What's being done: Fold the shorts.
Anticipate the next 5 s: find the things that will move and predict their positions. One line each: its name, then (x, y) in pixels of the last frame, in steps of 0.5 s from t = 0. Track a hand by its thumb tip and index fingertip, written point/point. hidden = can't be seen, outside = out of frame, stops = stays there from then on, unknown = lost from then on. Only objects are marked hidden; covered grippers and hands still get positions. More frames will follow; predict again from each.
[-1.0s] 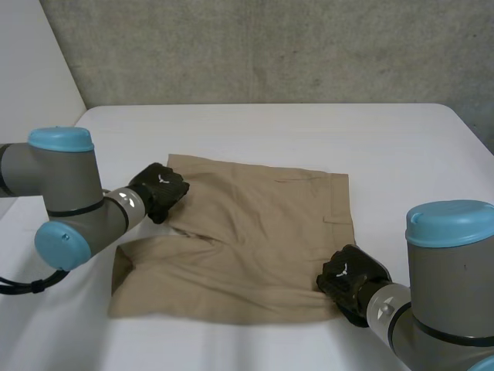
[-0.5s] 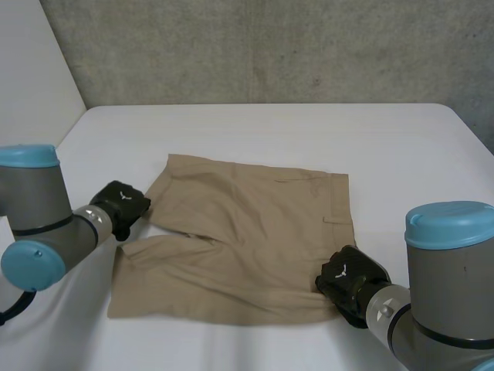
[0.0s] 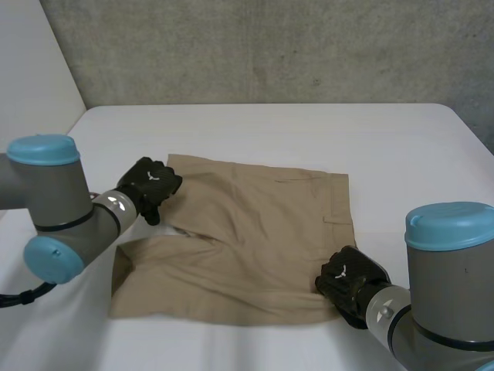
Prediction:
khaki shorts: (240, 244) (234, 247) (233, 248) (232, 245) (240, 252) (251, 263) (254, 247) (257, 231) (259, 222) (269, 224) (280, 230)
left robot hand: (155, 222)/(181, 182) (136, 229)/(155, 197) (123, 225)/(144, 182) (144, 281)/(162, 243) (129, 308)/(146, 274) (104, 323)/(121, 292) (130, 266)/(151, 220) (156, 210)/(182, 148) (172, 208)/(199, 135) (173, 261)/(198, 185) (172, 264)/(198, 188)
right robot hand: (337, 303)/(320, 286) (337, 303)/(320, 286) (335, 296)/(319, 280) (340, 281)/(322, 262) (358, 287)/(340, 268) (380, 298)/(360, 281) (377, 254)/(358, 217) (374, 210)/(355, 153) (371, 221)/(352, 160) (387, 262)/(374, 224) (373, 253)/(356, 224)

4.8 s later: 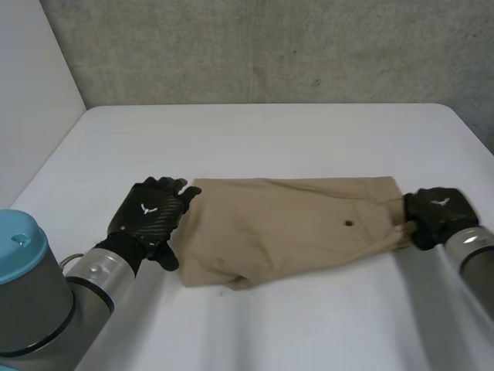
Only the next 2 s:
khaki shorts: (284, 226) (274, 236) (266, 245) (267, 248) (269, 250)
left robot hand: (174, 267)/(199, 190) (169, 261)/(196, 184) (180, 252)/(206, 174) (235, 243)/(252, 164) (225, 272)/(241, 198)
right robot hand: (414, 238)/(408, 217) (312, 275)/(278, 233) (245, 287)/(195, 226) (306, 225)/(282, 154) (321, 246)/(297, 182)

